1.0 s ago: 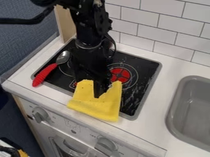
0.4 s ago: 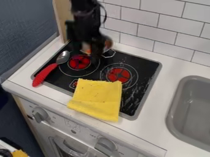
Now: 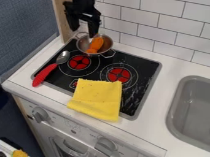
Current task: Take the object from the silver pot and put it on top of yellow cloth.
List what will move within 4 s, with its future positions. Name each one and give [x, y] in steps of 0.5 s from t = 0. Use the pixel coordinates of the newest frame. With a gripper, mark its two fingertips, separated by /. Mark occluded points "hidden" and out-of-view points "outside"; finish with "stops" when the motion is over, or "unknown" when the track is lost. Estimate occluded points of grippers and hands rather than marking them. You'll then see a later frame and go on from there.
orange toy shrimp: [95, 45] [95, 45] [95, 46] [94, 47] [92, 42] [88, 42] [83, 82] [83, 94] [83, 96]
black robot gripper: [74, 30]/[92, 37] [78, 40]/[96, 45] [86, 45]/[105, 50] [86, 48]/[102, 52] [88, 43]/[99, 48] [84, 42]/[95, 49] [80, 84]/[89, 90] [78, 96]/[88, 103] [75, 93]/[92, 103]

